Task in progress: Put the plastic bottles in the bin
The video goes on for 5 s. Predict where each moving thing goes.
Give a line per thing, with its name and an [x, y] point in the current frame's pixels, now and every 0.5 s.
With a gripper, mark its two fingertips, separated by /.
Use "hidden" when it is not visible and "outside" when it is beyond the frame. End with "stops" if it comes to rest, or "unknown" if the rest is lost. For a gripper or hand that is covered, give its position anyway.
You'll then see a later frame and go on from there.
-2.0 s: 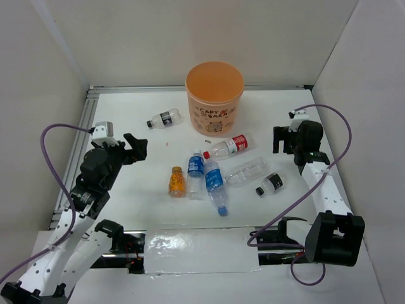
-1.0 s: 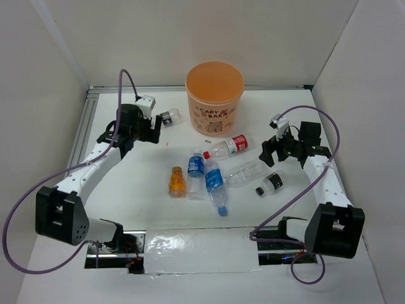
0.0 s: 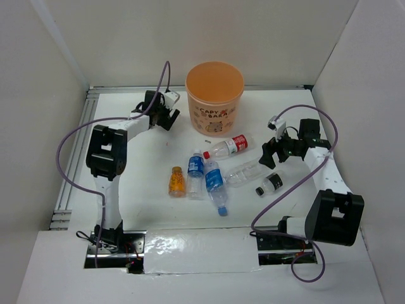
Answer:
small black-label bottle: [165, 119] [163, 122] [178, 74] hidden hidden hidden hidden hidden hidden hidden hidden
clear unlabelled bottle: [245, 172] [245, 172] [245, 172] [245, 172] [245, 172] [244, 174] [250, 169] [252, 119] [223, 87] [216, 89] [218, 99]
small orange bottle: [177, 182] [177, 182] [177, 182] [177, 182] [177, 182] [177, 182] [177, 182] [177, 182] [177, 182] [182, 164] [192, 127]
robot's left gripper: [156, 114]/[171, 124] [158, 121]/[168, 127] [163, 82]/[177, 88] [203, 70]/[215, 74] [202, 72]/[220, 78] [155, 131]/[177, 136] [157, 167]/[177, 169] [163, 177]/[183, 179] [166, 183]/[185, 185] [168, 183]/[184, 184] [176, 159]/[191, 162]
robot's right gripper: [259, 161]/[272, 149] [259, 161]/[270, 150] [260, 162]/[262, 159] [258, 169]/[263, 162] [260, 183]/[261, 165] [249, 178]/[244, 159] [246, 179]/[243, 172] [252, 124]/[254, 109] [209, 77]/[211, 62] [208, 83]/[213, 60] [266, 75]/[266, 75]

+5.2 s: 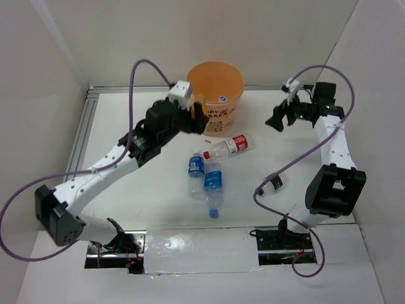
small orange bottle: [197, 111] [218, 68] hidden [211, 102] [211, 102] [211, 102] hidden hidden hidden hidden hidden
small black-label bottle: [270, 184] [270, 184] [270, 185] [271, 182] [258, 122] [226, 76] [210, 98] hidden hidden hidden hidden
blue-label bottle with white cap: [196, 175] [196, 175] [196, 175] [196, 175] [196, 175] [195, 175] [195, 173] [210, 117] [215, 92] [216, 96] [219, 98]
robot's left gripper: [191, 112]/[208, 117] [207, 75]/[226, 79] [202, 78]/[223, 83] [173, 154]/[192, 158] [186, 163]/[205, 167] [185, 169]/[204, 172] [190, 171]/[202, 173] [202, 136]/[212, 140] [215, 72]/[230, 75] [194, 75]/[215, 77] [174, 138]/[195, 144]
robot's right gripper: [265, 121]/[277, 107] [268, 158]/[274, 139] [274, 186]/[272, 166] [270, 202]/[265, 187] [264, 127]/[266, 115] [209, 71]/[212, 54] [213, 78]/[221, 56] [268, 96]/[272, 90] [258, 144]/[264, 127] [245, 155]/[246, 136] [238, 149]/[236, 131]

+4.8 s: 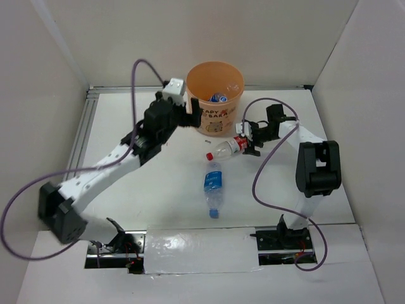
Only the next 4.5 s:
red-label bottle with red cap: [231, 146] [227, 143] [237, 130] [245, 115] [213, 68] [217, 78] [220, 84] stops
blue-label bottle with blue cap: [213, 189] [213, 189] [214, 194] [215, 199] [215, 199] [215, 199] [212, 199] [210, 179] [213, 93] [216, 73]
robot's left gripper: [180, 105]/[202, 109] [172, 170]/[192, 175] [177, 174]/[197, 179] [182, 173]/[202, 179] [193, 179]/[212, 186] [207, 176]/[225, 183] [211, 185]/[229, 192] [221, 169]/[227, 172] [208, 57]/[216, 58] [204, 61]/[225, 61]
robot's right gripper: [242, 153]/[241, 135] [235, 145]/[231, 132] [250, 155]/[247, 145] [249, 121]/[251, 108] [212, 74]/[213, 59] [207, 86]/[209, 63] [259, 73]/[272, 50] [270, 107]/[272, 104] [259, 162]/[266, 146] [259, 166]/[267, 148]

